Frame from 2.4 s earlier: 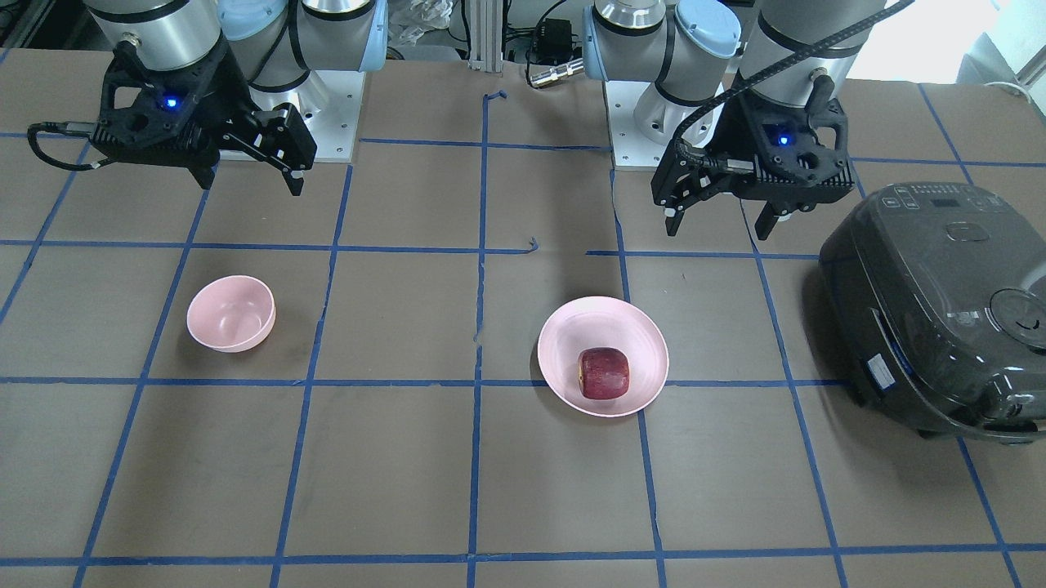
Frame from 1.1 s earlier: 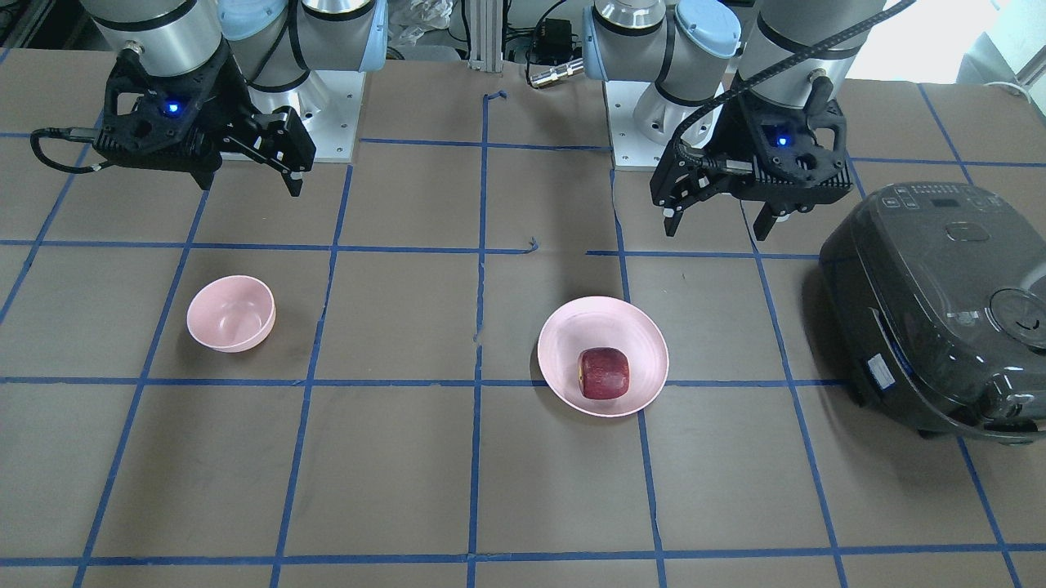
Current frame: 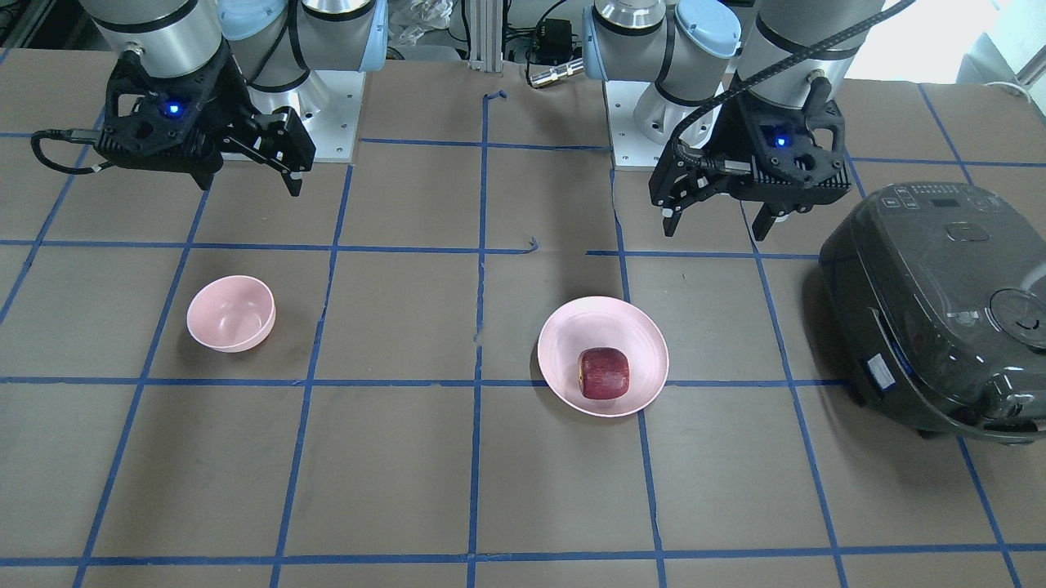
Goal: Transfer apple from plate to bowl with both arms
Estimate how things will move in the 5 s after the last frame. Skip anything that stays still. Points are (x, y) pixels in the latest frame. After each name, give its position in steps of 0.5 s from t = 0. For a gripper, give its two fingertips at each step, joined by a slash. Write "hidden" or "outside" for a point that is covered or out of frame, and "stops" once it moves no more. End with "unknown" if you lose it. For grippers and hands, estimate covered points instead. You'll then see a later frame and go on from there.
small pink bowl: (230, 314) (230, 314) (230, 314) (230, 314) (230, 314) (231, 314) (233, 314) (235, 314) (245, 313) (293, 309) (360, 303)
robot's left gripper: (751, 235)/(670, 232) (751, 235)/(670, 232) (751, 235)/(670, 232) (751, 236)/(670, 232) (748, 236)/(668, 233) (730, 244)/(654, 243) (686, 296)/(617, 295) (661, 328)/(600, 328) (645, 351)/(585, 352) (638, 363)/(580, 365) (630, 370)/(579, 371)
robot's right gripper: (294, 189)/(213, 184) (294, 191)/(212, 187) (292, 192)/(210, 189) (282, 198)/(200, 193) (225, 231)/(145, 230) (187, 285)/(120, 288) (219, 316)/(160, 320) (231, 315)/(182, 320) (211, 316)/(207, 316) (236, 313)/(234, 313) (348, 303)/(346, 303)

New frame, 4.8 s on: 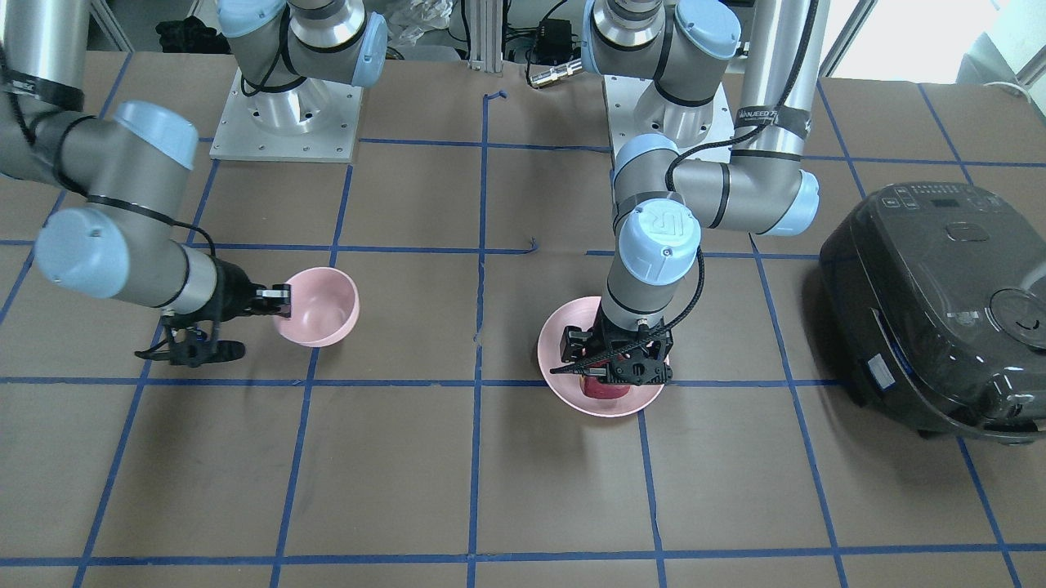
dark red apple: (603, 372) (606, 374) (608, 376) (609, 379) (567, 371) (508, 350) (452, 319) (427, 304) stops
small pink bowl: (317, 307) (403, 298) (419, 299) stops
robot's left gripper: (633, 368)/(578, 368) (628, 371)/(584, 372) (630, 373)/(585, 373) (631, 375)/(585, 376) (599, 369)/(551, 370) (514, 342)/(466, 345) (461, 311)/(414, 316) (445, 294)/(400, 300) (450, 293)/(404, 299) (482, 291)/(423, 297) (550, 281)/(487, 286)
robot's right gripper: (288, 310)/(286, 310) (379, 298)/(377, 298) (394, 295)/(391, 295) (402, 299)/(367, 301) (325, 287)/(256, 284) (261, 239)/(180, 231) (253, 219)/(169, 211) (256, 200)/(172, 192) (270, 186)/(188, 180) (286, 179)/(204, 174) (288, 179)/(206, 175)

